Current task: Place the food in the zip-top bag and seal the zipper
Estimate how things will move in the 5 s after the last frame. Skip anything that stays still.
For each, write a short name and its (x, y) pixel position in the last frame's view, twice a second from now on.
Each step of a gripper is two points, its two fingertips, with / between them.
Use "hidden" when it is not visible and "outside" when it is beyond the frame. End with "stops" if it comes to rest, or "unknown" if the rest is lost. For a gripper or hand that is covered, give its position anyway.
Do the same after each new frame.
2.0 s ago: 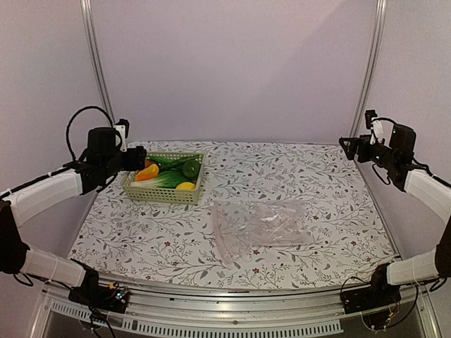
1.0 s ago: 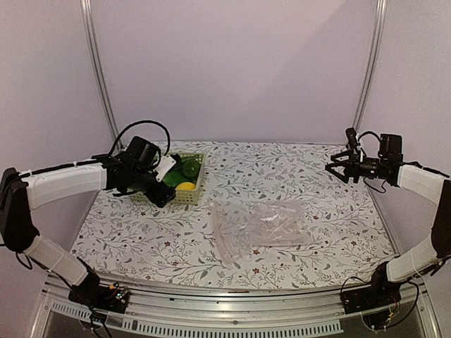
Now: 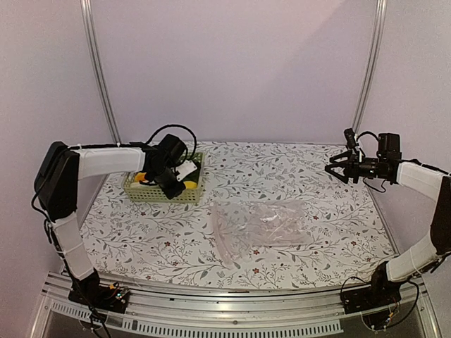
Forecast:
light green plastic basket: (165, 177) (169, 201) (180, 217) (188, 220) stops
clear zip-top bag: (258, 227) (259, 227) (265, 230) (270, 232) (270, 232) (271, 229) (281, 207) (290, 182) (287, 182) (274, 173) (260, 165)
yellow lemon: (187, 187) (199, 195) (208, 202) (215, 202) stops
green and white bok choy: (161, 180) (168, 204) (187, 220) (198, 223) stops
orange-yellow mango: (146, 174) (149, 205) (169, 231) (182, 237) stops
brown potato: hidden (140, 199) (151, 232) (163, 239) stops
round green fruit: (191, 168) hidden (182, 190) (187, 194) stops
dark green cucumber: hidden (164, 187) (167, 201) (174, 206) stops
bright green long gourd: hidden (150, 187) (155, 212) (162, 218) stops
robot's left gripper: (177, 190)/(181, 195) (200, 205)/(200, 205) (221, 204)/(222, 204) (224, 204)/(236, 200) (185, 174)/(208, 173) (170, 176)/(193, 176) (185, 170)/(206, 169) (212, 163)/(228, 155) (234, 171)/(244, 162) (247, 161)/(247, 161) (263, 125)/(263, 125)
robot's right gripper: (327, 168)/(331, 160) (327, 167)/(331, 160) (327, 167)/(331, 160) (315, 170)/(319, 161) (262, 221)/(259, 200) (255, 239)/(255, 228) (276, 200)/(276, 199) (291, 169)/(291, 169) (288, 167)/(288, 166) (282, 175)/(284, 163) (273, 132)/(282, 122)

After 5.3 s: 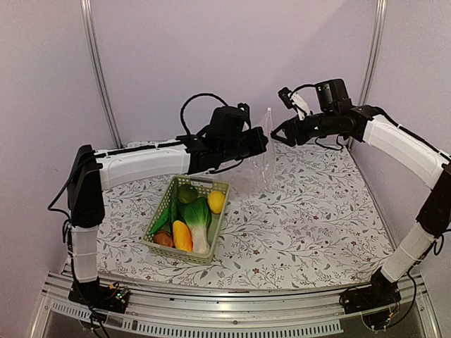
clear zip-top bag: (251, 159) (253, 158) (267, 155) (277, 153) (283, 153) (289, 152) (298, 157) (309, 164) stops
robot's left gripper: (267, 141)/(267, 141) (266, 140)/(266, 140) (266, 142)/(266, 142) (269, 143)/(269, 143) (268, 145)/(268, 145) (268, 144)/(274, 143) (213, 139)/(242, 143) (185, 168)/(206, 169) (195, 198)/(212, 198) (204, 204)/(221, 203) (209, 203)/(222, 202)
robot's right gripper: (272, 135)/(283, 130) (270, 143)/(280, 140) (298, 136)/(298, 136) (305, 130)/(312, 129) (302, 147)/(309, 147) (311, 147)/(311, 147) (350, 103)/(350, 103) (317, 160)/(317, 160) (314, 161)/(315, 161) stops

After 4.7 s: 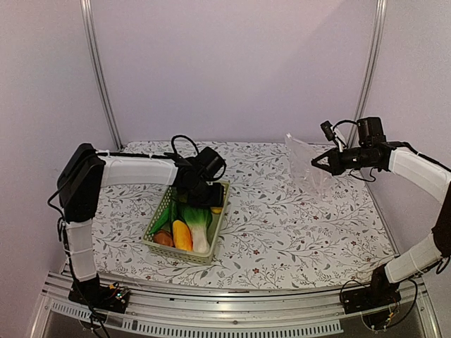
clear zip-top bag: (309, 166) (309, 167) (308, 167) (300, 165) (297, 165) (297, 166) (298, 169) (298, 170) (298, 170) (298, 170) (296, 164)
yellow lemon: (216, 201) (218, 200) (212, 185) (216, 196) (218, 201) (218, 201) (218, 200) (218, 200) (215, 196) (221, 164) (266, 155)
robot's left gripper: (206, 205)/(222, 204) (210, 203)/(221, 202) (204, 186)/(214, 185) (215, 169)/(226, 170) (200, 184)/(216, 185) (204, 192)/(220, 191) (209, 200)/(224, 198) (213, 199)/(223, 197) (207, 194)/(217, 192) (212, 162)/(222, 160) (259, 155)/(267, 156)
robot's right gripper: (313, 163)/(313, 163) (313, 164)/(313, 164) (312, 165)/(312, 165) (302, 159)/(303, 159) (299, 162)/(299, 162) (299, 163)/(299, 163) (299, 166)/(299, 166) (300, 167)/(300, 167) (300, 168)/(300, 168) (300, 165)/(301, 165) (296, 159)/(296, 159)

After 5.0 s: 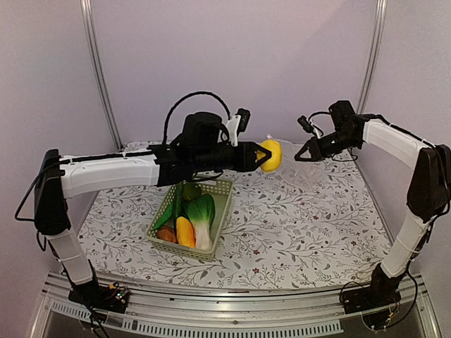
clear zip-top bag: (296, 163) (297, 163) (301, 164) (300, 162) (295, 154) (294, 145) (299, 140) (294, 137) (304, 120) (304, 131) (318, 122)
yellow lemon: (269, 155) (285, 162) (289, 168) (294, 170) (293, 164) (294, 157) (303, 147) (303, 143) (309, 135) (294, 157) (316, 152)
robot's left gripper: (261, 155)/(270, 156) (278, 161)/(286, 162) (276, 161)/(292, 159) (260, 155)/(274, 152) (263, 172)/(275, 168) (283, 151)/(283, 151) (292, 135)/(292, 135) (301, 126)/(301, 126) (293, 124)/(293, 124) (309, 137)/(309, 137) (300, 121)/(310, 119)
robot's right gripper: (296, 159)/(296, 159) (297, 157)/(297, 157) (298, 153)/(298, 154) (295, 150)/(295, 150) (295, 148)/(295, 148) (311, 132)/(311, 132) (321, 119)/(321, 119) (319, 120)/(319, 120) (316, 116)/(317, 116) (321, 123)/(321, 123) (334, 108)/(334, 108)

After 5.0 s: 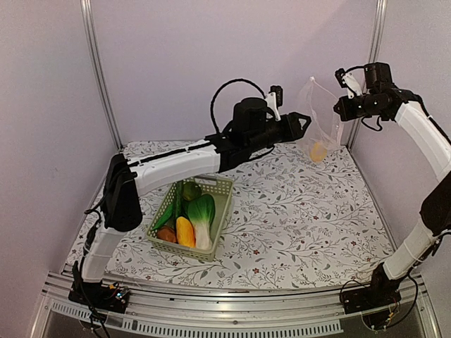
clear zip-top bag: (319, 121) (320, 140) (312, 150) (310, 152) (307, 156) (307, 156) (303, 151) (296, 151) (293, 153) (291, 154) (291, 157)
yellow lemon: (318, 151) (325, 170) (323, 172) (323, 172) (322, 172) (322, 173) (313, 177) (301, 183) (296, 186) (295, 188) (294, 193)
green and white bok choy: (201, 220) (201, 220) (201, 220) (201, 220) (202, 220) (201, 207) (214, 176) (242, 134) (298, 126) (310, 127) (296, 137)
round green fruit: (191, 191) (191, 191) (191, 191) hidden (191, 191) (191, 191) hidden (203, 196) hidden hidden (203, 198)
dark green cucumber: (178, 204) (178, 204) (178, 204) (178, 204) (178, 204) (176, 207) (188, 214) stops
robot's left gripper: (298, 123)/(310, 121) (237, 150)/(258, 150) (192, 184)/(212, 181) (192, 198)/(212, 197) (196, 207)/(208, 209) (203, 183)/(204, 183) (221, 146)/(222, 146) (242, 103)/(243, 103) (308, 111)/(309, 112) (326, 110)/(327, 111) (308, 119)/(309, 119)
robot's right gripper: (335, 109)/(335, 109) (329, 132)/(329, 132) (317, 140)/(318, 140) (313, 143)/(313, 143) (311, 146)/(311, 146) (311, 147)/(311, 147) (311, 140)/(311, 140) (308, 139)/(308, 139) (303, 141)/(303, 141) stops

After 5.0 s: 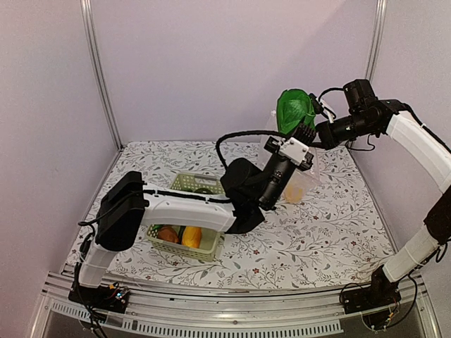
clear zip-top bag: (291, 158) (290, 168) (293, 164) (290, 161) (286, 158) (292, 156) (289, 148) (292, 149) (289, 159) stops
yellow lemon: (294, 193) (294, 192) (298, 181) (297, 176) (296, 174) (292, 179) (284, 179) (300, 164) (301, 168) stops
green and white bok choy: (295, 137) (295, 179) (296, 178) (291, 174) (285, 168) (294, 165) (290, 162) (298, 162) (297, 174) stops
robot's left gripper: (307, 119)/(308, 120) (287, 113)/(316, 129) (268, 105)/(304, 119) (276, 142)/(287, 142) (272, 164)/(272, 164) (294, 135)/(294, 135) (291, 127)/(291, 127) (269, 151)/(286, 152) (232, 146)/(251, 150) (194, 175)/(208, 177) (178, 189)/(189, 190)
robot's right gripper: (303, 143)/(303, 143) (306, 141)/(306, 140) (305, 141)/(305, 141) (299, 132)/(299, 132) (298, 131)/(298, 131) (301, 125)/(301, 125) (308, 111)/(309, 110) (303, 131)/(303, 131) (300, 134)/(300, 134) (299, 139)/(299, 139) (298, 141)/(298, 141)

